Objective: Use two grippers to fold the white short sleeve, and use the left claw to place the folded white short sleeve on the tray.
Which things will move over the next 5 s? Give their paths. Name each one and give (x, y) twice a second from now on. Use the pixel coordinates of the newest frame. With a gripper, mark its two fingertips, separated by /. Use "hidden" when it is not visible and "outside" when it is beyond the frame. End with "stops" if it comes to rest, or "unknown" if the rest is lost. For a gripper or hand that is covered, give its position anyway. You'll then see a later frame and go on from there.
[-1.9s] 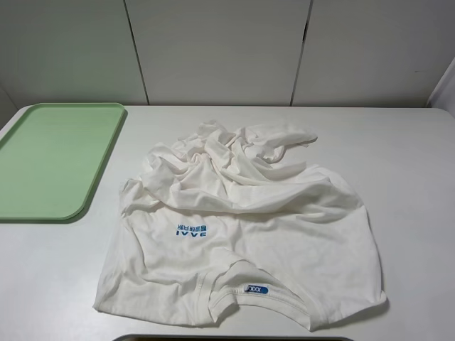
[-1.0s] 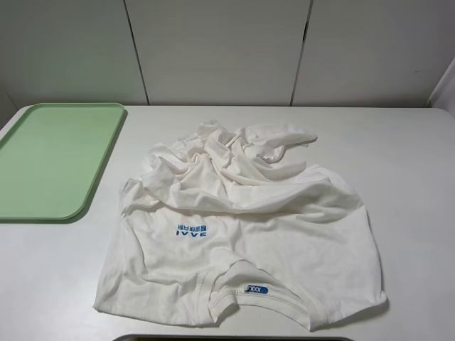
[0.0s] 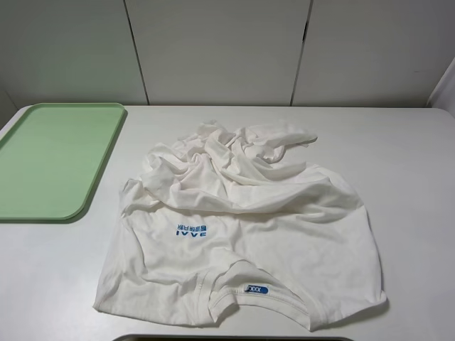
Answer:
left gripper: outside outside outside outside (100, 183)/(73, 153) (133, 183)/(116, 139) (138, 203)/(124, 162) (141, 201)/(126, 161) (143, 196)/(128, 155) (142, 183)/(128, 142) (144, 185)/(135, 148)
right gripper: outside outside outside outside (346, 175)/(341, 164) (323, 204)/(326, 186) (311, 198)/(316, 182) (313, 211)/(315, 188) (320, 213)/(317, 187) (326, 207)/(321, 186) (328, 201)/(323, 187)

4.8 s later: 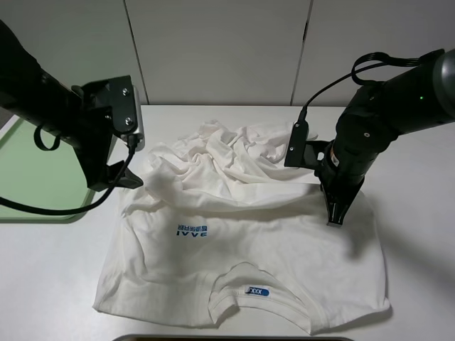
white short-sleeve shirt: (242, 232) (243, 233) (243, 233) (244, 234) (247, 235) (259, 222) (271, 135) (256, 86) (238, 150) (238, 190) (237, 202)
left gripper: (142, 183)/(132, 144) (147, 189)/(138, 153) (151, 194)/(144, 161) (156, 198)/(152, 173) (167, 197)/(165, 192) (173, 170)/(172, 166) (169, 131)/(168, 127) outside outside (135, 111)/(134, 108) (127, 144)/(126, 141)
right gripper: (328, 202)/(323, 187) (328, 199)/(324, 188) (328, 197)/(325, 188) (328, 195)/(326, 189) (329, 195)/(327, 189) (345, 176)/(343, 171) (368, 121)/(367, 115) outside outside (356, 121)/(354, 117) (354, 152)/(353, 148)

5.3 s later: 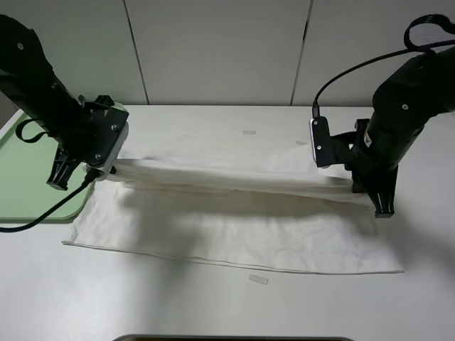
white short-sleeve shirt: (235, 212) (233, 216) (229, 218) (225, 220) (224, 221) (225, 224) stops
left gripper: (114, 173)/(113, 169) (108, 188)/(106, 185) (104, 198)/(102, 195) (90, 211)/(89, 207) (93, 211)/(92, 207) (90, 214)/(91, 210) (78, 220)/(92, 214) (83, 189)/(107, 177) (114, 111)/(100, 100) (93, 45)/(85, 50) outside
right gripper: (355, 191)/(354, 187) (353, 199)/(352, 194) (339, 196)/(338, 192) (338, 203)/(337, 199) (340, 217)/(340, 213) (344, 234)/(342, 224) (351, 261)/(345, 227) (356, 261)/(346, 213) (361, 201)/(353, 180) (361, 158)/(352, 151) (353, 153)/(344, 145)

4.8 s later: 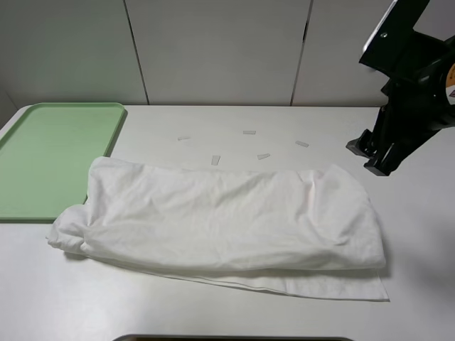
right gripper: (356, 153)/(347, 146) (349, 152)/(340, 144) (348, 153)/(339, 145) (344, 151)/(335, 143) (330, 149)/(322, 139) (308, 152)/(302, 140) (294, 155)/(290, 142) (293, 157)/(289, 144) (302, 157)/(340, 154) (323, 163)/(366, 171) (345, 191)/(390, 203)

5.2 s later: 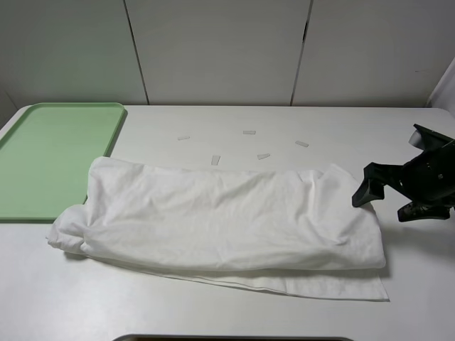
white short-sleeve shirt: (226, 227) (226, 227) (226, 227) (228, 226) (252, 218) (278, 215) (289, 217) (304, 214) (290, 216) (269, 215) (261, 218)
right gripper: (354, 205)/(400, 217) (328, 217)/(377, 230) (323, 217)/(375, 226) (338, 225)/(349, 223) (363, 201)/(371, 199) (384, 191)/(392, 189) (398, 196)/(405, 193) (404, 182)/(411, 178) (367, 186)/(374, 182) (330, 191)/(338, 187) (283, 196)/(302, 192)

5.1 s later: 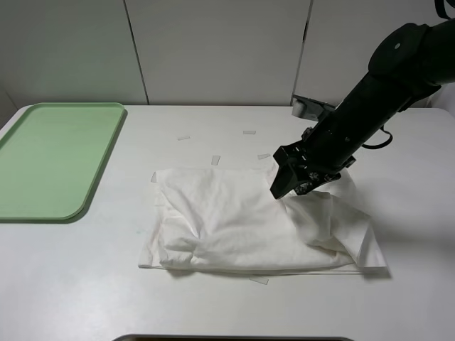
right gripper: (275, 197)/(296, 193) (288, 192)/(308, 183) (329, 165)/(371, 153) (337, 185)/(389, 176) (315, 195)/(367, 198) (288, 206)/(339, 211) (254, 218)/(307, 216) (236, 232)/(289, 230) (235, 220)/(278, 216) (301, 198)/(321, 188) (403, 189)/(397, 172)

